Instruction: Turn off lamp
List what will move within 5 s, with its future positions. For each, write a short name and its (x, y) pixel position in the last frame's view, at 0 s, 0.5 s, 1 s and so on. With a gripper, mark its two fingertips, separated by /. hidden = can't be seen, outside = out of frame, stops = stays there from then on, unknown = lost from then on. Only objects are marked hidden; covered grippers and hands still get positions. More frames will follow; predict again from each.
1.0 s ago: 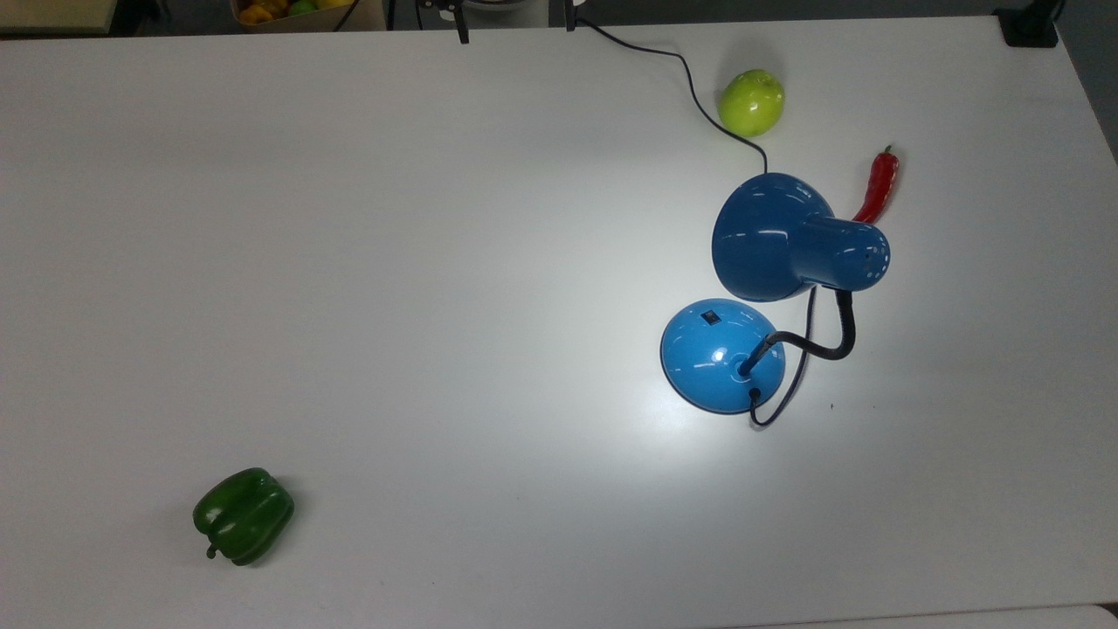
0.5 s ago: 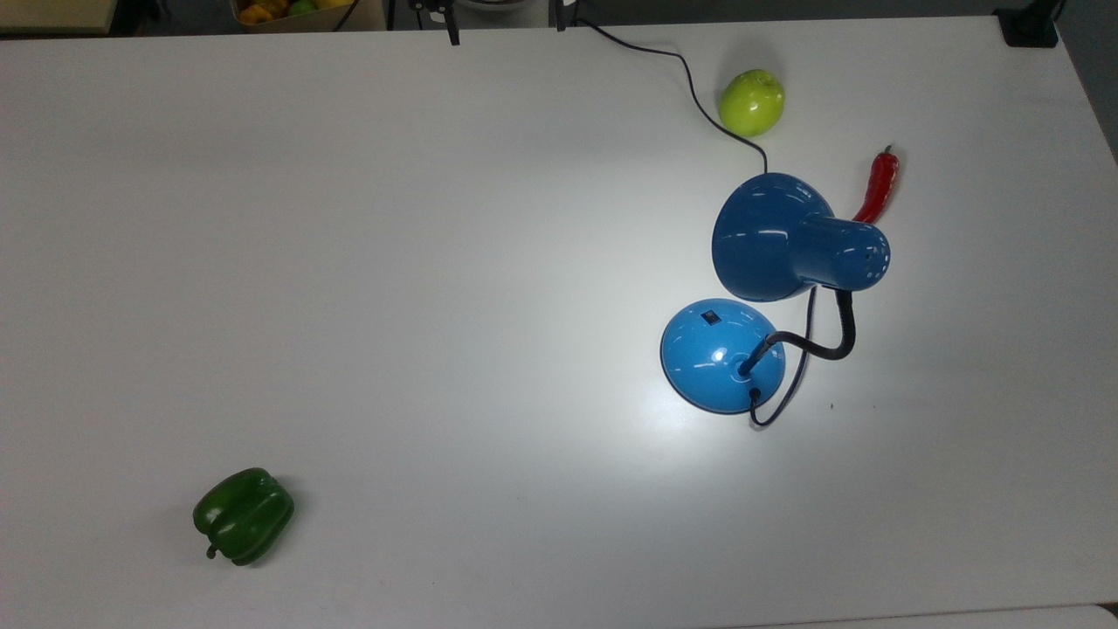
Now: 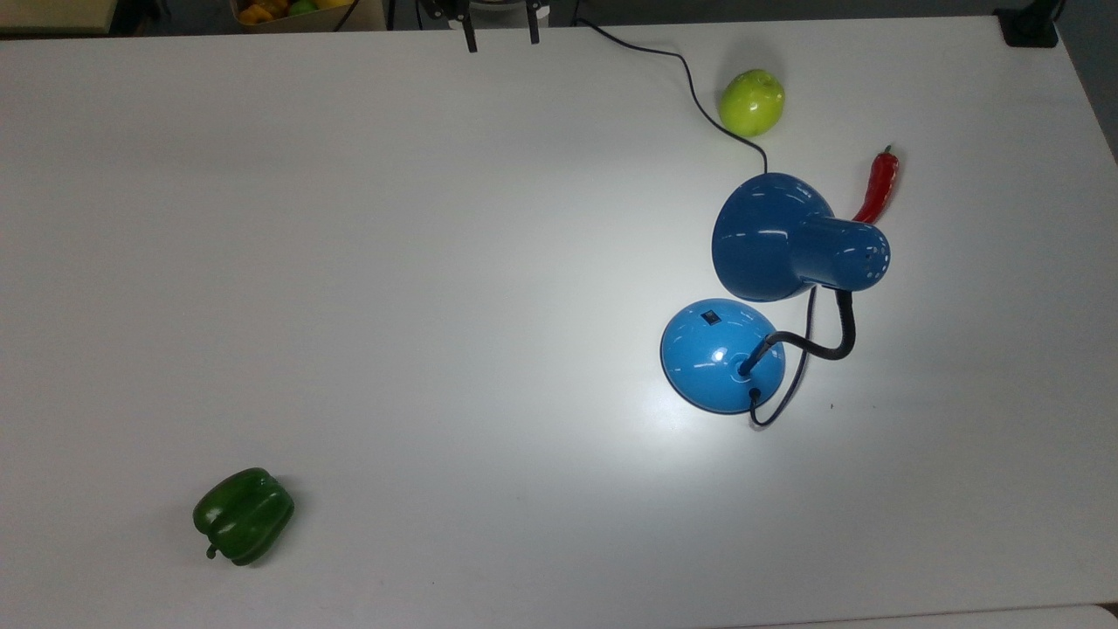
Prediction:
gripper: (478, 48)/(533, 41) (507, 48)/(508, 48) (515, 53)/(516, 53) (546, 79)/(547, 79) (591, 143)/(591, 143) (615, 188)/(616, 188) (643, 237)/(644, 236) (660, 271)/(661, 271) (682, 283)/(683, 283) (694, 303)/(694, 303) (708, 312)/(709, 311)

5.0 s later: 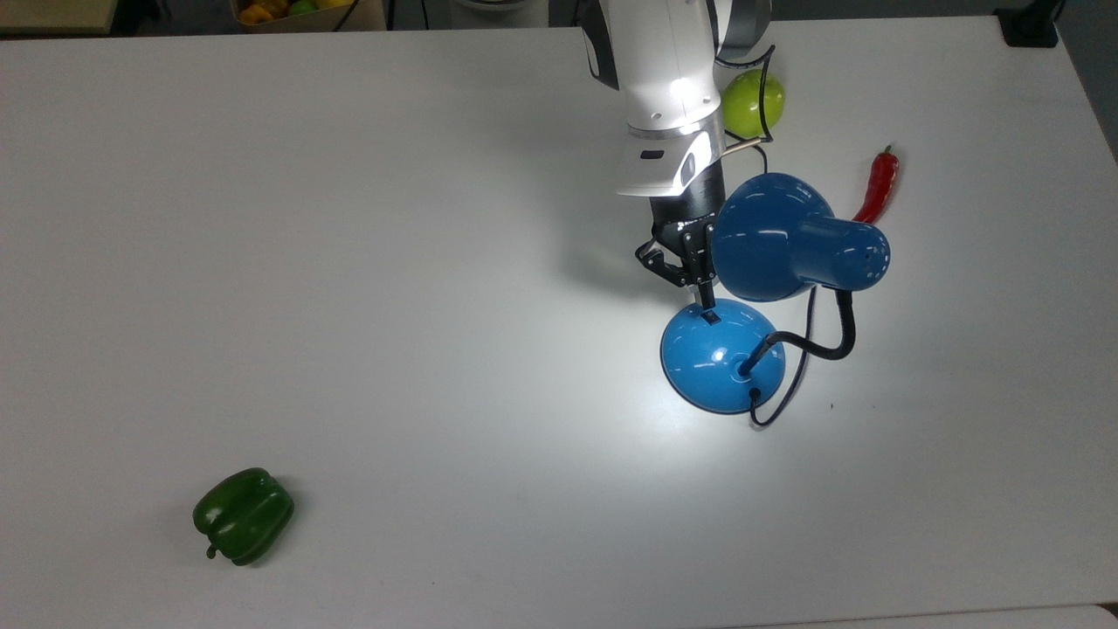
gripper: (708, 312)/(709, 311) (709, 317)/(710, 317) (710, 321)/(710, 321) (712, 321)/(713, 321) (713, 321)/(714, 321) (713, 322)/(714, 322) (711, 320)/(712, 320) (685, 267)/(690, 266) (609, 182)/(657, 166) (515, 67)/(598, 51) (438, 39)/(526, 34)

